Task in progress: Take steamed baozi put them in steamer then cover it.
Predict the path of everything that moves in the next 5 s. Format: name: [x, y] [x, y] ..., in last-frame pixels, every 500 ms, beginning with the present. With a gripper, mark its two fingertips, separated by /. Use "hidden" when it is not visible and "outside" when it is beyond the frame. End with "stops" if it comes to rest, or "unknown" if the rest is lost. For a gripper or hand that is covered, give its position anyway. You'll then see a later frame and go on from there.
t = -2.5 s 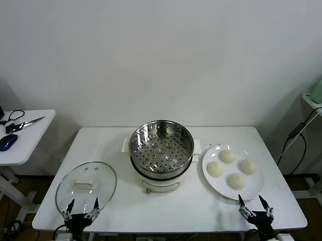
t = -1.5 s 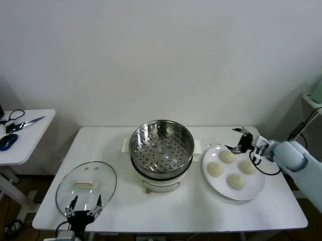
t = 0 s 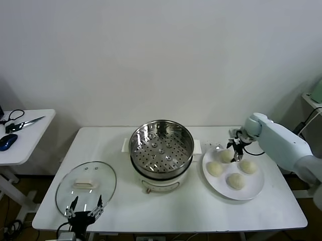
white baozi: [226, 156] [224, 146] [219, 138] [197, 137] [176, 136] [163, 135] stops
white baozi: [215, 169] [215, 169] [215, 169] [215, 169] [215, 169] [215, 169] [215, 169] [215, 169] [215, 169] [216, 167] [216, 162]
right gripper: [230, 162]/[226, 149] [228, 152]/[223, 140] [221, 143]/[215, 133] [202, 140]/[192, 132] [182, 136]/[170, 132] [171, 134]/[155, 131] [174, 133]/[154, 129] [183, 128]/[165, 122] [209, 150]/[197, 138] [223, 163]/[216, 147] [221, 163]/[215, 148]

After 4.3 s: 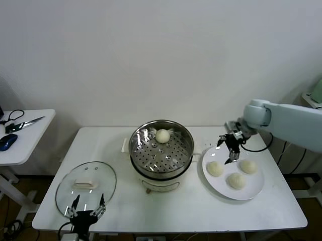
white baozi: [215, 169] [216, 164] [216, 159] [217, 147] [180, 122] [152, 135] [147, 144] [146, 149] stops
right gripper: [224, 164]/[217, 147] [222, 163]/[216, 148] [220, 162]/[215, 148] [218, 154]/[214, 141] [181, 130]/[177, 115] [154, 143]/[151, 128] [149, 153]/[143, 139] [156, 156]/[147, 141] [196, 151]/[190, 134] [236, 174]/[229, 156] [242, 188]/[236, 170]

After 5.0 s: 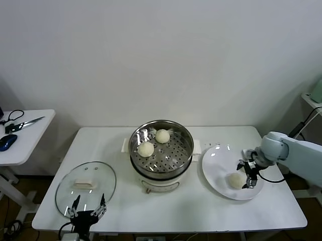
white baozi: [236, 181] [235, 178] [231, 167] [205, 128] [172, 142] [159, 160] [159, 165] stops
right gripper: [242, 188]/[236, 170] [238, 185]/[234, 170] [232, 174]/[227, 161] [211, 133]/[199, 123] [180, 144]/[164, 139] [167, 160]/[151, 157] [169, 166]/[149, 162] [179, 154]/[158, 147] [219, 141]/[204, 128] [250, 157]/[241, 141] [253, 169]/[246, 153]

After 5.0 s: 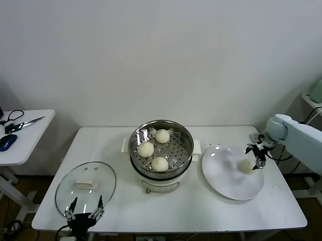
white baozi: [248, 166] [248, 165] [244, 152] [214, 131] [179, 132] [176, 147] stops
left gripper: [77, 197]/[101, 195] [77, 197]/[101, 195] [78, 196]/[102, 194] [77, 195]/[101, 194] [75, 196]/[100, 194] [74, 196]/[99, 195] [74, 196]/[99, 194] [74, 191]/[98, 190] [73, 186]/[98, 185] [70, 178]/[95, 178] [56, 172]/[80, 177]
right gripper: [253, 169]/[246, 153] [251, 170]/[246, 157] [246, 158]/[241, 145] [216, 137]/[211, 124] [182, 138]/[178, 124] [179, 153]/[175, 139] [181, 157]/[174, 139] [175, 129]/[176, 113] [180, 107]/[189, 93] [221, 115]/[236, 107] [236, 152]/[254, 148]

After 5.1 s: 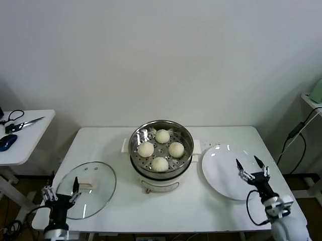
glass lid with white handle: [86, 190] [86, 190] [86, 190] [85, 189] [85, 188] [84, 187] [78, 177] [82, 158] [108, 149] [145, 145] [162, 144]
left gripper: [54, 171]/[76, 176] [67, 177]/[80, 186] [74, 179]/[82, 188] [77, 178]/[81, 186] [79, 176]/[81, 184] [80, 175]/[80, 182] [74, 165]/[73, 173] [75, 143]/[75, 151] [103, 132]/[104, 140] [140, 128]/[140, 137] [158, 128]/[158, 136]
right gripper: [236, 159]/[254, 155] [241, 174]/[260, 173] [243, 181]/[263, 181] [244, 182]/[264, 182] [245, 183]/[265, 183] [246, 183]/[266, 184] [248, 183]/[268, 184] [247, 182]/[267, 183] [243, 179]/[264, 180] stops

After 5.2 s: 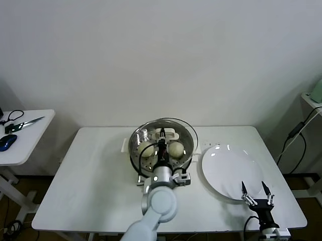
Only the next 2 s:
left gripper: [163, 128]/[163, 136] [159, 129]/[159, 138] [158, 129]/[158, 139] [153, 129]/[156, 143] [130, 130]/[144, 143]

